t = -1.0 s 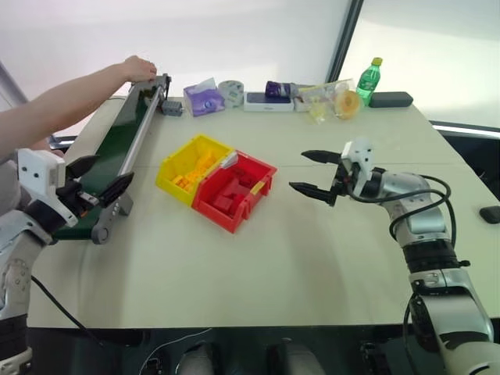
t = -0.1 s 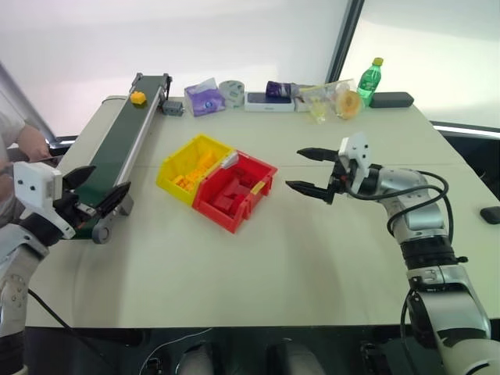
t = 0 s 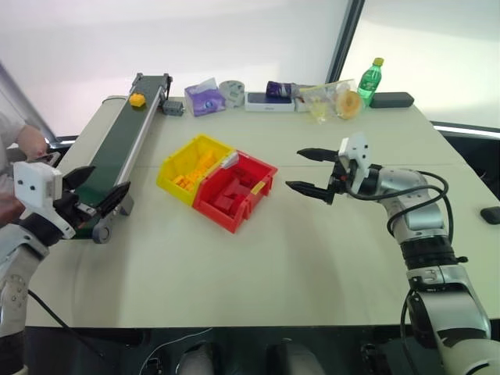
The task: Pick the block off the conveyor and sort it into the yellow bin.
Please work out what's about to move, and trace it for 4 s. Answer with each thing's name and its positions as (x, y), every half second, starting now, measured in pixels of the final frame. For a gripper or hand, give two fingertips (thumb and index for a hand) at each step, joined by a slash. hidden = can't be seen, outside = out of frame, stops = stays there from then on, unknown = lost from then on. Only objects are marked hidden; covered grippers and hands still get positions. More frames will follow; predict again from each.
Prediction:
yellow toy block: (137, 100) (127, 114) (123, 130) (110, 149) (99, 170) (87, 193) (105, 163) (179, 158) (188, 166)
left gripper: (96, 166)/(130, 182) (62, 180)/(105, 188) (34, 221)/(84, 219) (33, 196)/(80, 195) (36, 175)/(76, 176) (70, 191)/(93, 193) (96, 159)/(121, 162) (174, 153)/(195, 153) (144, 160)/(173, 169)
hand on the left: (19, 205)/(23, 209) outside (22, 163)/(36, 162) (19, 164)/(35, 163) (19, 164)/(35, 163) (18, 165)/(33, 164) (20, 164)/(35, 162) (16, 165)/(32, 163) (11, 167)/(27, 165)
hand on the right: (37, 158)/(51, 157) (17, 160)/(34, 158) (21, 158)/(37, 155) (19, 159)/(35, 156) (19, 159)/(36, 156) (18, 159)/(35, 157) (20, 158)/(37, 155) (9, 162)/(30, 158) (6, 161)/(27, 160)

